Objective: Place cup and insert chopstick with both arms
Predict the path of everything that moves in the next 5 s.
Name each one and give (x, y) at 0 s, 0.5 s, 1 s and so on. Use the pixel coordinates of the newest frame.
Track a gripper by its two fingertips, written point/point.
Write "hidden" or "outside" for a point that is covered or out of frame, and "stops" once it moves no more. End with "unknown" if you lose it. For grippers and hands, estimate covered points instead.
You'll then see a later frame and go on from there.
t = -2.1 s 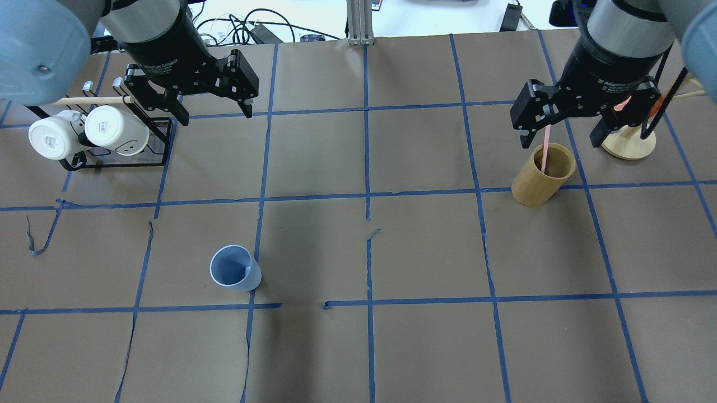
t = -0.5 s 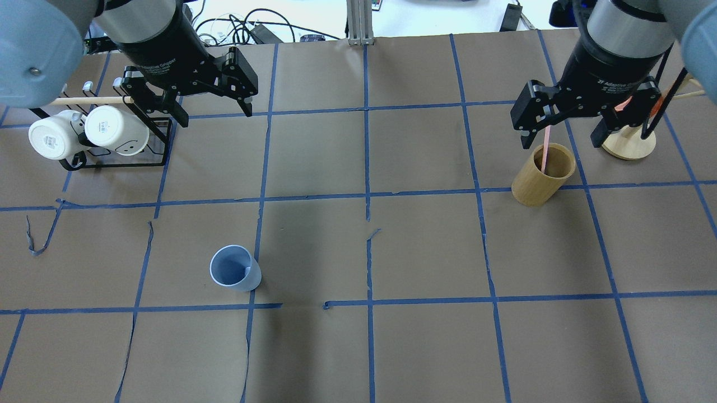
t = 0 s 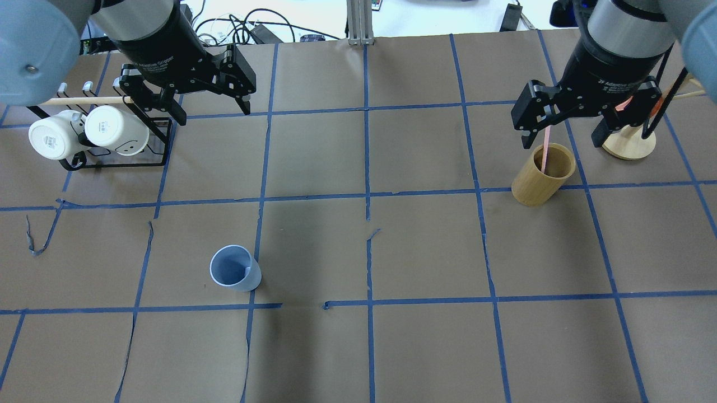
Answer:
light blue cup: (235, 269) (235, 269) (235, 269) (235, 269) (235, 269) (235, 269) (235, 269) (235, 269) (235, 269) (233, 269) (253, 246)
robot's left gripper: (187, 120)/(245, 110) (187, 120)/(246, 110) (187, 120)/(246, 110) (188, 121)/(246, 111) (189, 123)/(247, 113) (190, 126)/(248, 116) (206, 163)/(259, 155) (225, 233)/(272, 226) (227, 265)/(272, 260) (240, 268)/(260, 266) (254, 248)/(257, 247)
robot's right gripper: (527, 143)/(592, 142) (527, 144)/(592, 142) (528, 144)/(592, 142) (528, 144)/(592, 143) (527, 144)/(591, 142) (528, 142)/(593, 141) (523, 120)/(584, 119) (512, 102)/(565, 99) (527, 111)/(575, 100) (534, 113)/(577, 100) (543, 112)/(563, 106)

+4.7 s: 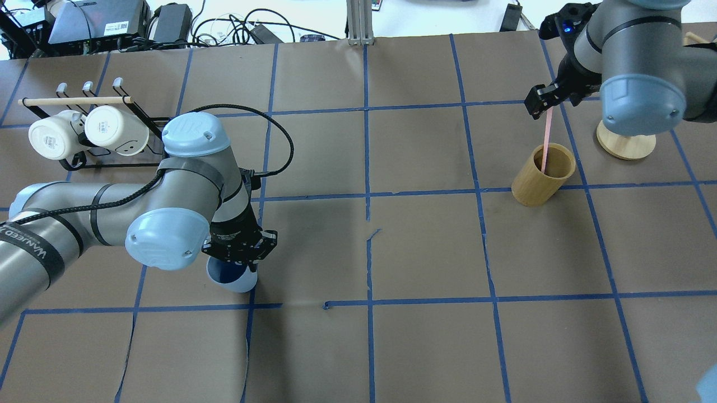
light blue cup: (232, 270) (263, 234) (313, 207) (351, 185) (366, 170) (373, 167) stops
pink chopstick: (546, 147) (546, 147) (546, 147) (548, 146) (553, 140) (559, 125) (543, 97) (484, 81) (415, 88) (386, 113) (368, 133)
robot's left gripper: (247, 267)/(254, 267) (266, 228)/(268, 228) (339, 201)/(341, 200) (368, 169)/(370, 168) (373, 167)/(383, 160) (361, 149)/(397, 124) (334, 111)/(380, 89) (216, 121)/(272, 120) (174, 131)/(233, 131) (161, 128)/(220, 128) (160, 132)/(220, 129)
robot's right gripper: (535, 113)/(574, 100) (545, 113)/(560, 108) (544, 112)/(557, 107) (543, 108)/(549, 107) (549, 98)/(553, 97) (557, 81)/(562, 79) (556, 44)/(561, 42) (485, 27)/(490, 25) (390, 41)/(395, 39) (357, 71)/(361, 69) (356, 81)/(367, 78)

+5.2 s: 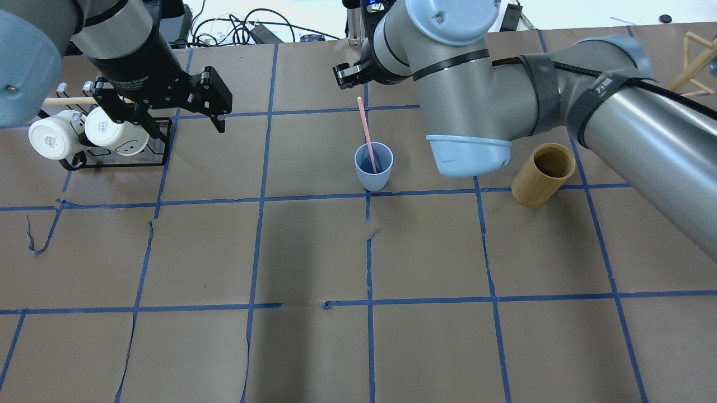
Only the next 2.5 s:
robot's right gripper: (353, 81)/(377, 74) (401, 94)/(452, 86) (467, 126)/(522, 123) (484, 141)/(541, 139) (493, 151)/(552, 149) (503, 151)/(563, 150)

